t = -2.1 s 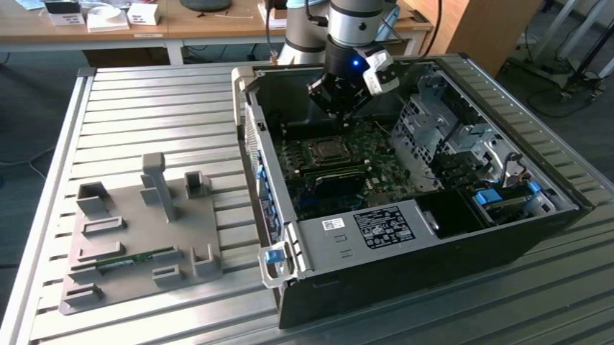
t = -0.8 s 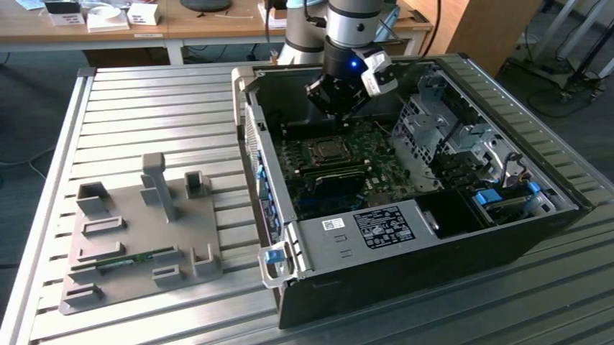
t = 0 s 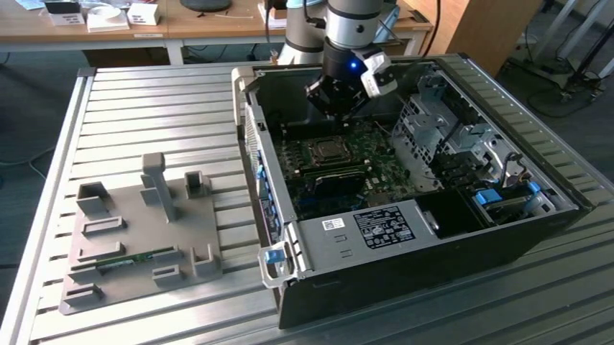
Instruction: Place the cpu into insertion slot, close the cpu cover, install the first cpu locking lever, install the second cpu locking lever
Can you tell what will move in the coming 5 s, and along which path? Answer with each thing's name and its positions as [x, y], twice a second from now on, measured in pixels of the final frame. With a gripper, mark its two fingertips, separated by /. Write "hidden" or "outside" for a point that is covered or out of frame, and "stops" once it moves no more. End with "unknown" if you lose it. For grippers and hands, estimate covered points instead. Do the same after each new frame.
gripper: [337, 128]/[337, 128] [338, 130]/[338, 130] [340, 133]/[339, 133] [341, 136]/[340, 136] [341, 138]/[341, 138] [341, 138]/[341, 138] [340, 138]/[340, 138] stops

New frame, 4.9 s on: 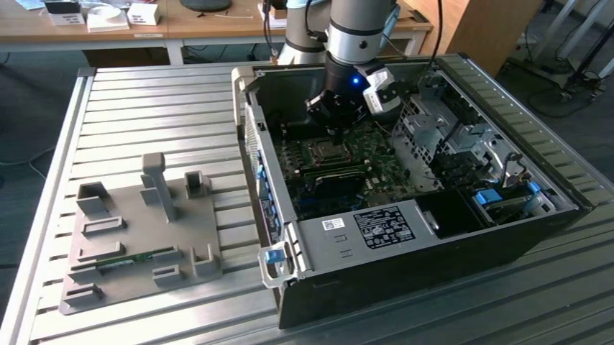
metal cpu locking lever: [343, 147] [342, 148] [341, 149] [340, 150] [339, 151] [338, 152] stops
gripper: [338, 142]/[338, 142] [336, 143]/[336, 143] [336, 143]/[336, 143] [335, 145]/[335, 145] [333, 147]/[333, 147] [332, 149]/[331, 149] [331, 152]/[330, 152] stops

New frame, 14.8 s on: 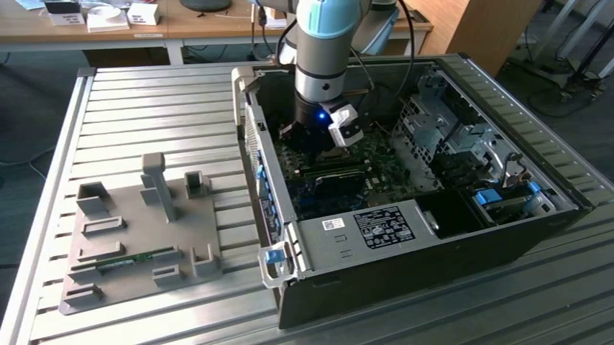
gripper: [313, 162]/[313, 162] [313, 162]/[313, 162] [313, 162]/[313, 162] [313, 161]/[313, 161] [314, 158]/[314, 158] [314, 155]/[314, 155] [315, 153]/[314, 153] [315, 153]/[314, 153] [316, 153]/[315, 153] [318, 152]/[318, 152] [324, 151]/[323, 151]

